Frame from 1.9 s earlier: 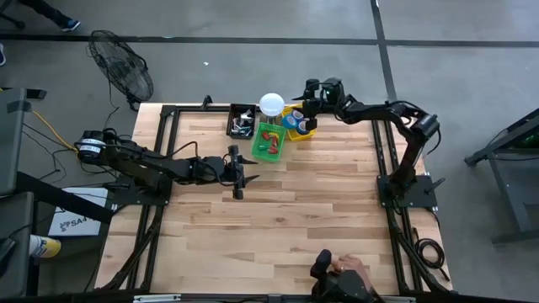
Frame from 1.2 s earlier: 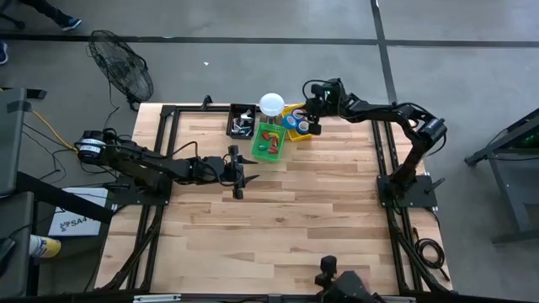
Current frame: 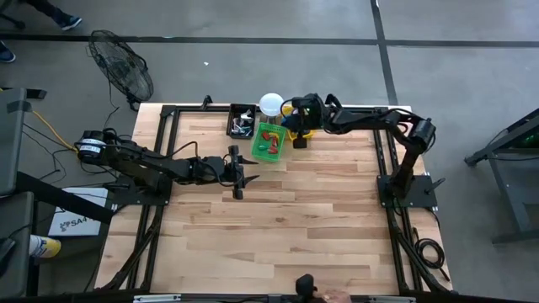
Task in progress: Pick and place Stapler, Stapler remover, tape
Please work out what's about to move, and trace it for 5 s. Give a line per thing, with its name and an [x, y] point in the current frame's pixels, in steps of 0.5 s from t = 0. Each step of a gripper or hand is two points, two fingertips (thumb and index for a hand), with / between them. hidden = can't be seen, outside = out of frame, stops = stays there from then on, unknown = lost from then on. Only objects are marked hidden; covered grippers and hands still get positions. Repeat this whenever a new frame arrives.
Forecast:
human hand: [318, 300]/[315, 294] [320, 300]/[317, 293] [325, 299]/[321, 290] [331, 297]/[326, 287] [335, 296]/[330, 285] outside outside outside outside outside outside
robot's right gripper: [282, 124]/[282, 124] [283, 125]/[283, 125] [290, 120]/[290, 120] [292, 117]/[292, 117] [293, 117]/[293, 117] [296, 115]/[296, 115] [301, 114]/[301, 114] [306, 114]/[306, 114] stops

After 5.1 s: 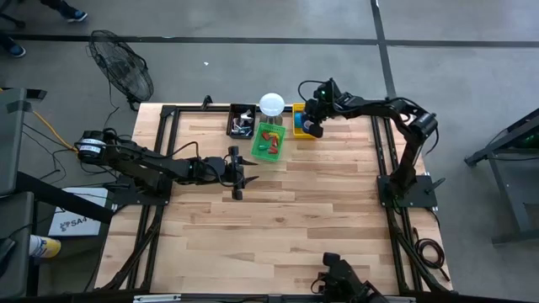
robot's left gripper: [258, 165]/[259, 176] [258, 165]/[259, 176] [257, 162]/[259, 173] [248, 152]/[250, 163] [237, 152]/[240, 162] [229, 150]/[232, 161] [223, 152]/[227, 162] [216, 152]/[219, 163] stops
robot's right gripper: [304, 118]/[304, 118] [302, 118]/[302, 118] [307, 116]/[307, 116] [311, 123]/[311, 123] [319, 146]/[319, 146] [319, 157]/[319, 157] [327, 164]/[327, 164] [328, 170]/[328, 170] [329, 180]/[329, 180] [333, 182]/[333, 182] [333, 183]/[333, 183]

